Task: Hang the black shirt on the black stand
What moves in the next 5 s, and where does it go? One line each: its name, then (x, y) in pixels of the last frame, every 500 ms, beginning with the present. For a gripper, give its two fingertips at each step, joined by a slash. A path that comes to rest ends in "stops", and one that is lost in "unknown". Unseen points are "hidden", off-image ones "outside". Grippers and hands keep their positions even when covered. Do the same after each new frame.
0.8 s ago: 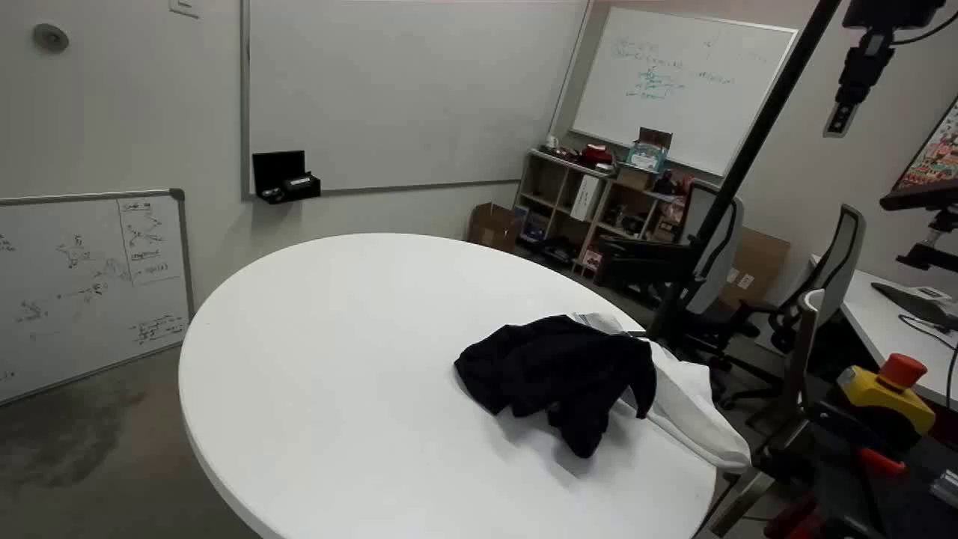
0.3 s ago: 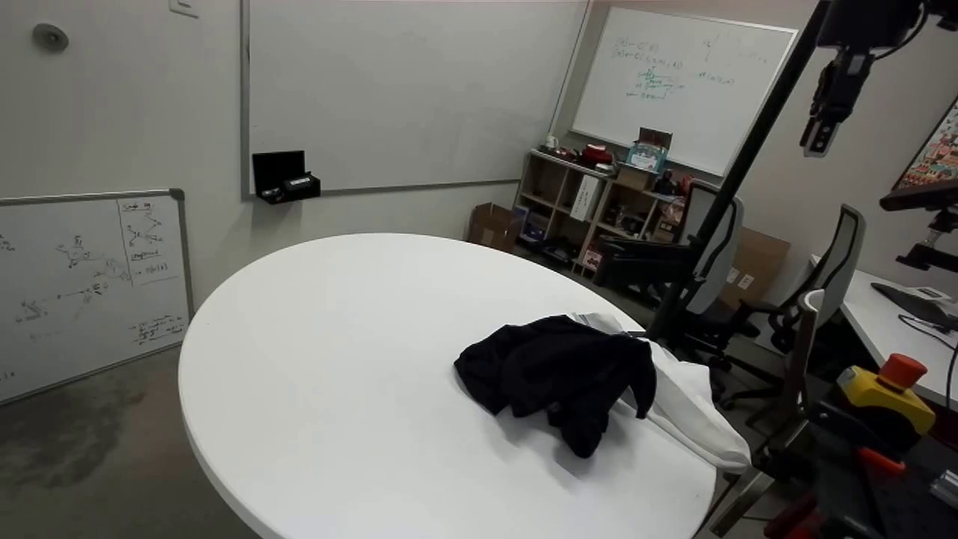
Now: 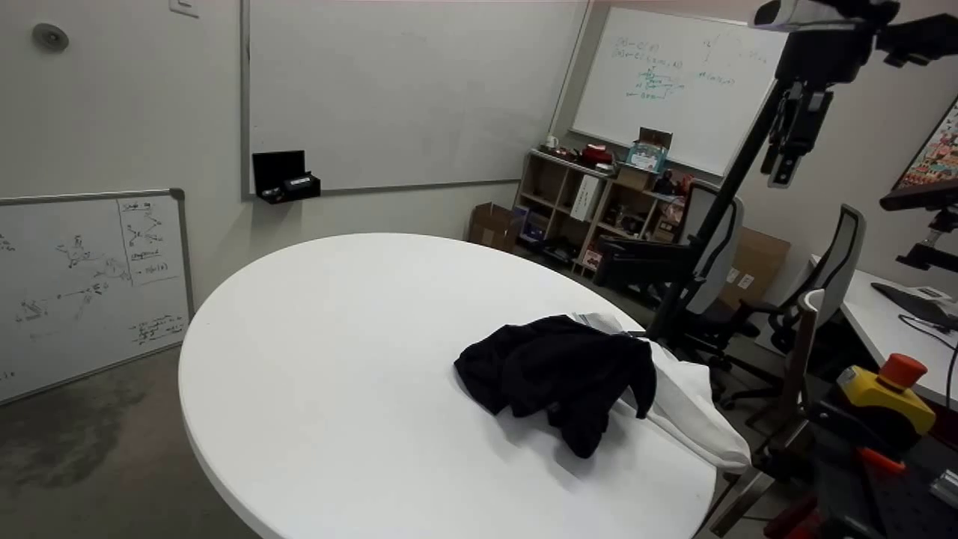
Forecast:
black shirt: (560, 377) (560, 377) (560, 377) (560, 377) (560, 377) (560, 377) (562, 376) (571, 373) (602, 356) (634, 330) (671, 288)
gripper: (767, 174)/(774, 188) (714, 249)/(737, 271) (689, 293)/(716, 322) (662, 309)/(680, 342) (647, 318)/(656, 354) (644, 336)/(647, 357) (645, 347)/(646, 348) (650, 320)/(650, 321) (702, 265)/(702, 266) (751, 193)/(751, 193) (804, 101)/(804, 101)

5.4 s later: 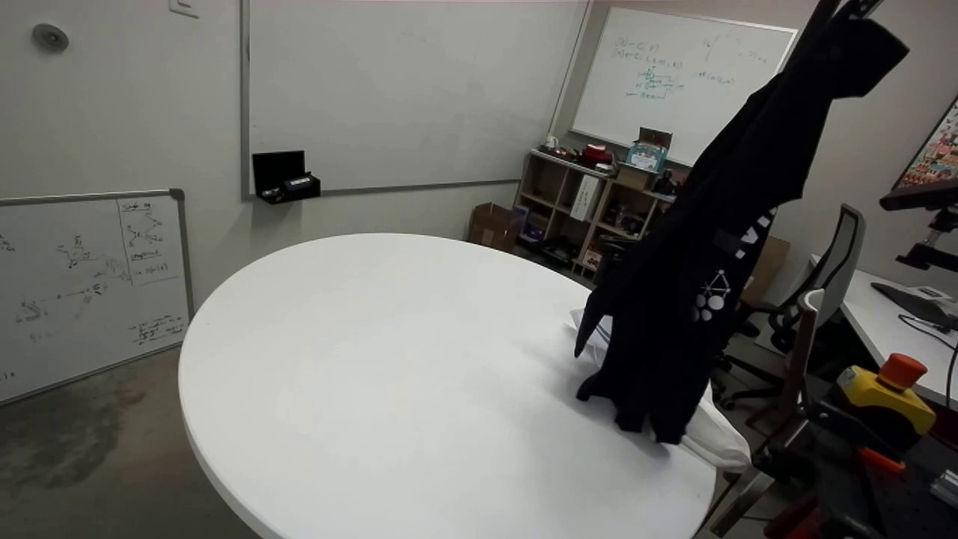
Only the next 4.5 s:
black shirt: (709, 240) (707, 237) (699, 227) (684, 216) (665, 223) (647, 266) (632, 316) stops
gripper: (850, 22)/(850, 22) outside outside outside outside (700, 25)/(699, 25) (712, 32)/(687, 34) (721, 19)/(686, 20) (703, 18)/(685, 11) (687, 30)/(681, 18)

